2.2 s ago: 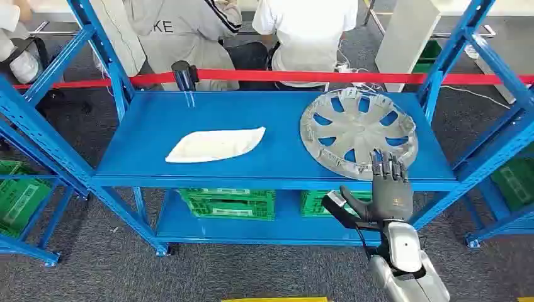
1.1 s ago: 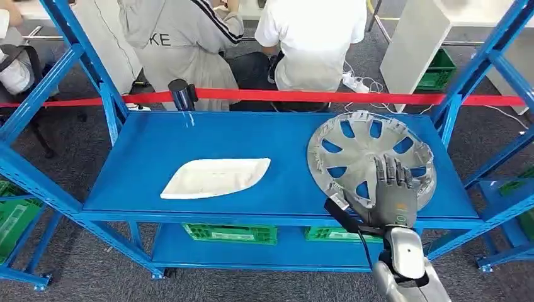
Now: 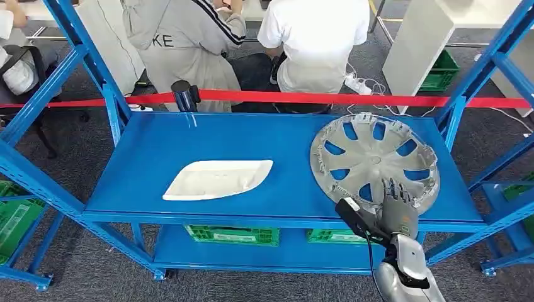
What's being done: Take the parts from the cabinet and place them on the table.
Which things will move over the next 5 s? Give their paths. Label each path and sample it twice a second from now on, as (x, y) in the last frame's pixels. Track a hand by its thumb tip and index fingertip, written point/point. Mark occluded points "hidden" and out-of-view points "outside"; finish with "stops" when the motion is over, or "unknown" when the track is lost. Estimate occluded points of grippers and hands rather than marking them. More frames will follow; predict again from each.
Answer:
gray plastic wheel cover: (375, 164) (375, 164) (375, 164) (390, 169) (375, 155) (359, 141) (294, 76) (249, 46) (236, 45) (233, 47) (230, 48)
right robot hand: (356, 205)/(385, 179) (357, 203)/(384, 178) (357, 199)/(383, 171) (365, 196)/(375, 189) (357, 179)/(364, 171) (349, 162)/(353, 152) (311, 114)/(314, 103) (282, 99)/(283, 87) (272, 104)/(274, 92) (269, 107)/(271, 96) (265, 108)/(266, 97)

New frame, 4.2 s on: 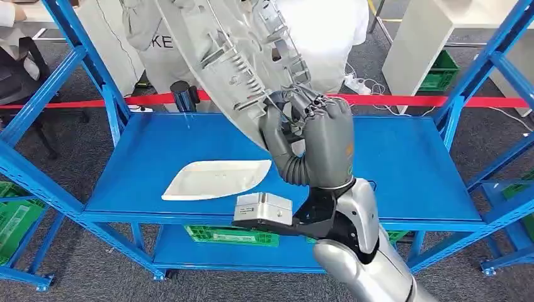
gray plastic wheel cover: (235, 46) (232, 47) (228, 49) (237, 57) (254, 65) (260, 66) (262, 67) (266, 71) (270, 73) (268, 74) (272, 71)
right robot hand: (272, 107)/(274, 95) (268, 108)/(269, 96) (263, 109)/(265, 97) (270, 110)/(270, 99) (282, 121)/(282, 110) (286, 116)/(286, 105) (286, 116)/(287, 104) (289, 118)/(289, 107) stops

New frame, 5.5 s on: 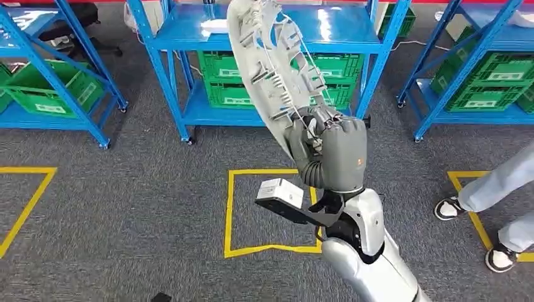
gray plastic wheel cover: (279, 74) (283, 74) (284, 78) (285, 81) (276, 86) (269, 90) (267, 93) (266, 95) (266, 95) (266, 96) (271, 95)
right robot hand: (297, 121)/(299, 111) (299, 119)/(300, 109) (297, 122)/(299, 112) (295, 125)/(297, 115) (289, 128)/(291, 118) (280, 132)/(283, 122) (279, 135)/(282, 125) (281, 137)/(283, 127) stops

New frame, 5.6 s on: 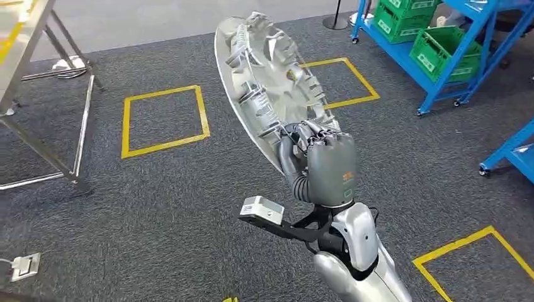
gray plastic wheel cover: (276, 93) (285, 96) (294, 98) (296, 100) (303, 104) (301, 102) (300, 99) (304, 101) (303, 100) (294, 102) (291, 102)
right robot hand: (285, 139)/(290, 128) (293, 141)/(298, 130) (301, 142)/(306, 132) (309, 146)/(313, 135) (311, 146)/(315, 136) (314, 146)/(317, 136) (313, 143)/(316, 133) (311, 143)/(315, 133) stops

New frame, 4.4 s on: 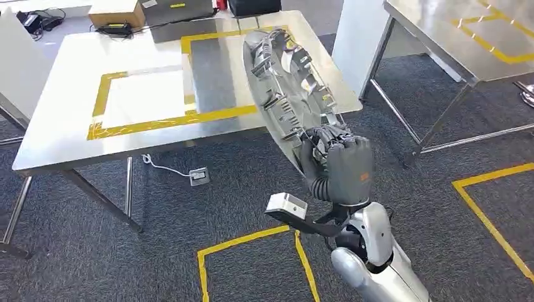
gray plastic wheel cover: (295, 102) (290, 103) (296, 98) (297, 77) (300, 64) (301, 68) (291, 70) (287, 71) (280, 69) (287, 75) (281, 85)
right robot hand: (306, 143)/(310, 132) (307, 145)/(311, 135) (310, 141)/(315, 131) (313, 123)/(317, 112) (316, 113)/(319, 103) (315, 117)/(318, 106) (311, 117)/(313, 107) (303, 114)/(306, 103) (302, 115)/(305, 105) (301, 113)/(304, 103) (298, 113)/(302, 103)

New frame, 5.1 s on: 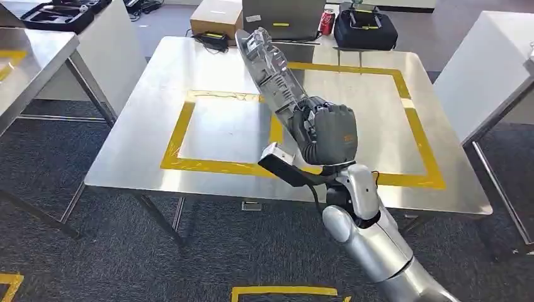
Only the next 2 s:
gray plastic wheel cover: (279, 88) (292, 93) (333, 115) (337, 129) (337, 130)
right robot hand: (297, 113)/(301, 103) (303, 105)/(307, 97) (322, 114)/(329, 98) (321, 107)/(332, 79) (320, 78)/(335, 37)

